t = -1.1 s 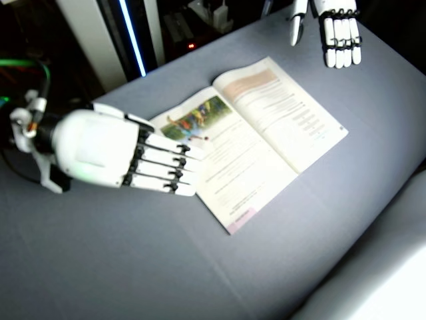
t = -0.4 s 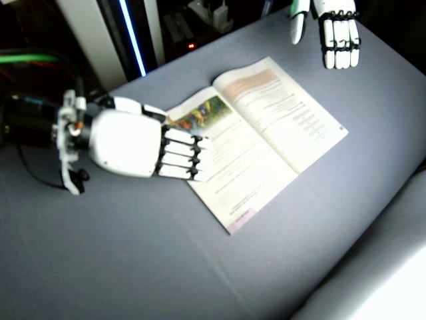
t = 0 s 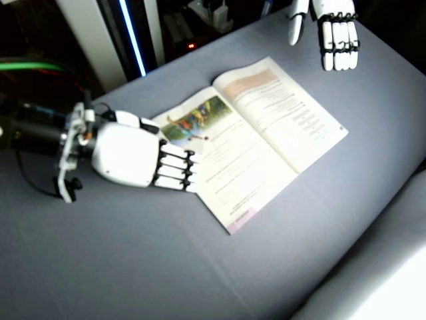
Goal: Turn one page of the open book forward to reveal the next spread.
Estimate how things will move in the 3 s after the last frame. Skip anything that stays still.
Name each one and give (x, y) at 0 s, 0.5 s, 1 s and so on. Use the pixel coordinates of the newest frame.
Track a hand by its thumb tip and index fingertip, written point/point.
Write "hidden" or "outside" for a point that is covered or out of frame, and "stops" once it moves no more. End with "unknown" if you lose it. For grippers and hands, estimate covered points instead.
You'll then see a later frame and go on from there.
printed book page: (221, 154) (230, 148) (244, 138) (266, 125) (288, 112) (291, 102) (283, 105)
left white robot hand: (164, 134)/(202, 159) (177, 129)/(214, 152) (196, 120)/(233, 140) (223, 95)/(254, 103) (250, 64)/(276, 60) (268, 8)/(294, 1) outside
right white robot hand: (292, 44)/(328, 70) (291, 44)/(329, 70) (292, 43)/(330, 70) (300, 37)/(346, 61) (309, 30)/(363, 52) (317, 28)/(370, 48) (315, 28)/(368, 49)

